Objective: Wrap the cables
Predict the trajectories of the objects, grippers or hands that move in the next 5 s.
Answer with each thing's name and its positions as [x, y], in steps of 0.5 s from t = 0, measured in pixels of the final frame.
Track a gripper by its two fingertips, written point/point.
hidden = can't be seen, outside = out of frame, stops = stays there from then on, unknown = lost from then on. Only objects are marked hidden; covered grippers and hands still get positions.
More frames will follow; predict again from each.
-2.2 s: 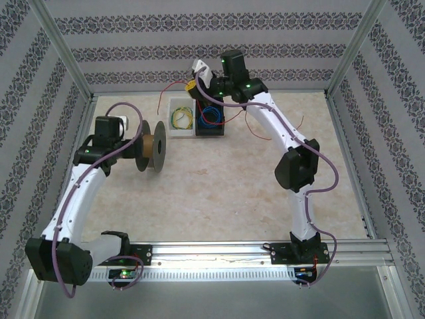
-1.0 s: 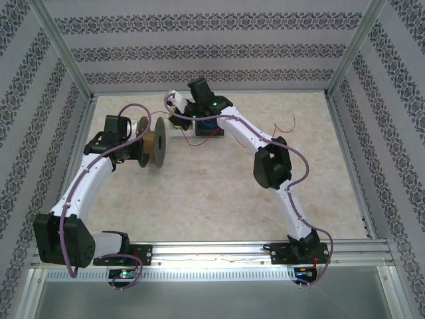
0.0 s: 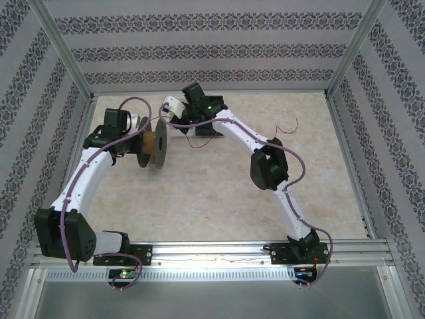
grey spool with brown core: [151, 142] [152, 141] [151, 141] [153, 140] [154, 140] [154, 138] [149, 126] [148, 115] stops
thin red cable: [221, 134] [222, 134] [222, 134] [222, 134] [223, 133] [222, 132] [215, 128] [212, 124] stops
robot's left gripper: [137, 143]/[138, 143] [132, 141]/[142, 142] [135, 133]/[146, 134] [141, 134]/[147, 134] [144, 133]/[145, 133] [142, 132]/[143, 133] [135, 119]/[136, 119] [135, 108]/[136, 108] stops
robot's right gripper: [172, 122]/[172, 122] [173, 122]/[173, 122] [173, 123]/[173, 123] [173, 122]/[173, 122] [173, 122]/[173, 122] [180, 120]/[185, 112] [194, 120]/[200, 103] [207, 129]/[212, 106] [207, 129]/[210, 112] [208, 130]/[210, 118] [211, 115]/[211, 115]

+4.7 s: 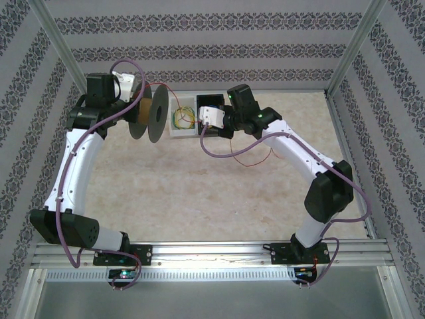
grey spool with brown core: [148, 112] [151, 112] [155, 110] [160, 97] [160, 92] [165, 96] [170, 102] [171, 109] [170, 116] [168, 116] [168, 108]
thin red cable: [210, 126] [213, 126] [216, 126] [213, 131] [210, 144] [211, 140] [212, 131] [207, 120] [199, 109] [176, 154] [188, 169]
robot's left gripper: [135, 105]/[136, 105] [137, 106]/[138, 106] [138, 102]/[138, 103] [144, 91]/[144, 91] [144, 85]/[145, 85] [156, 86]/[157, 86] [163, 94]/[163, 95] [162, 102]/[163, 103] [160, 106]/[161, 106] [158, 108]/[159, 108] [157, 97]/[158, 98]
robot's right gripper: [210, 123]/[210, 123] [214, 108]/[214, 108] [216, 114]/[216, 114] [208, 125]/[208, 124] [194, 134]/[194, 134] [186, 121]/[186, 121] [186, 99]/[186, 99] [190, 94]/[191, 90] [204, 91]/[209, 78] [217, 102]/[226, 87] [220, 111]/[230, 90]

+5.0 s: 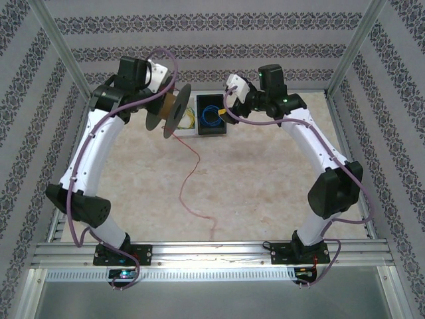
grey spool with brown core: [168, 108] [173, 81] [173, 86] [173, 86] [173, 87] [175, 91] [173, 116] [169, 108] [169, 82] [171, 80] [174, 89]
thin red cable: [188, 169] [203, 136] [204, 138] [204, 138] [205, 135] [209, 120] [204, 102] [199, 106] [189, 111] [183, 123] [188, 119]
robot's left gripper: [157, 97]/[158, 97] [161, 71]/[162, 72] [163, 76]/[163, 76] [163, 76]/[163, 76] [162, 76]/[163, 76] [165, 81]/[165, 81] [164, 105]/[165, 105] [155, 100]/[156, 100] [151, 73]/[152, 74] [158, 74]/[159, 74] [169, 80]/[170, 80]
robot's right gripper: [220, 111]/[230, 90] [217, 136]/[224, 114] [214, 174]/[217, 154] [219, 180]/[222, 165] [223, 178]/[225, 172] [223, 148]/[223, 148] [224, 95]/[224, 94] [231, 100]/[232, 100] [216, 129]/[217, 129] [191, 151]/[191, 150] [179, 125]/[179, 125]

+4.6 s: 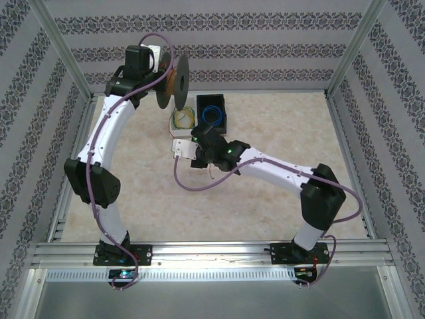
grey spool with brown core: [172, 81] [175, 91] [177, 102] [180, 110] [185, 110] [191, 110] [193, 105] [186, 92] [183, 89] [181, 85] [179, 78]
thin red cable: [182, 126] [190, 117] [198, 107] [205, 100] [208, 103] [211, 105] [211, 102] [203, 90] [201, 88] [197, 88] [191, 91]
robot's left gripper: [159, 75]/[160, 75] [170, 80]/[170, 81] [172, 101]/[173, 101] [172, 104]/[173, 104] [177, 116]/[178, 116] [178, 108]/[178, 109] [175, 92]/[175, 93] [168, 85]/[168, 86] [164, 82]/[165, 83] [161, 81]/[161, 82] [159, 74]/[160, 74]
robot's right gripper: [188, 152]/[188, 151] [179, 116]/[179, 115] [191, 91]/[192, 90] [209, 70]/[210, 69] [213, 73]/[214, 72] [219, 94]/[219, 93] [224, 97]/[225, 95] [226, 110]/[229, 105] [229, 112]/[233, 107] [230, 115]/[231, 114] [211, 127]/[211, 126]

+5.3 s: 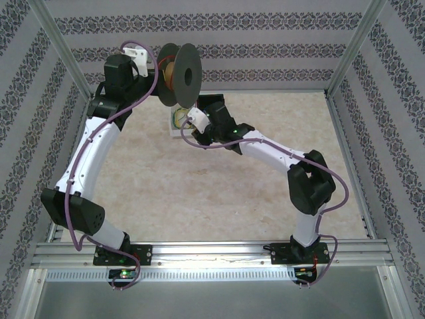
grey spool with brown core: [178, 75] [187, 81] [190, 83] [190, 87] [188, 85] [189, 81] [191, 80] [192, 80] [193, 81] stops
thin red cable: [185, 91] [183, 94] [186, 94] [189, 95] [194, 93] [197, 91] [198, 89] [198, 88] [199, 88] [196, 91] [194, 94]
robot's left gripper: [159, 72]/[160, 72] [171, 77]/[172, 77] [178, 83]/[179, 83] [177, 83]/[178, 83] [175, 77]/[176, 77] [175, 76]/[176, 76] [177, 75]/[178, 75] [178, 75]/[179, 75] [180, 76]/[180, 76] [180, 75]/[181, 75] [187, 77]/[188, 78]
robot's right gripper: [194, 132]/[194, 132] [179, 126]/[180, 125] [188, 114]/[188, 113] [188, 114]/[189, 112] [198, 112]/[202, 105] [235, 100]/[248, 92] [222, 109]/[230, 108] [216, 110]/[222, 109] [218, 109]/[219, 109] [209, 123]/[209, 123] [197, 140]/[197, 140]

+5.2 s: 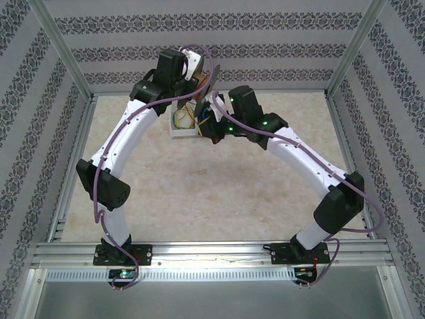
grey spool with brown core: [197, 84] [201, 94] [200, 93] [199, 92] [200, 91] [202, 87] [202, 85] [203, 85] [205, 85] [208, 86] [211, 86]
thin red cable: [195, 96] [203, 94] [204, 95] [206, 96] [207, 93] [208, 87] [208, 86] [209, 86] [208, 89] [207, 93] [206, 96]
robot's left gripper: [188, 79]/[189, 79] [190, 85]/[190, 86] [188, 109]/[188, 109] [186, 88]/[186, 89] [187, 82]/[187, 83] [186, 78]/[187, 79] [188, 79]/[189, 79] [188, 78]/[188, 78] [188, 78]/[188, 78] [196, 73]/[196, 74] [199, 78]/[199, 78]
robot's right gripper: [198, 129]/[198, 129] [211, 97]/[211, 97] [216, 78]/[216, 78] [232, 113]/[243, 107] [233, 114]/[242, 110] [230, 114]/[236, 112] [231, 113]/[234, 112] [232, 116]/[234, 116] [233, 118]/[233, 118] [211, 141]/[212, 140] [204, 125]/[204, 125]

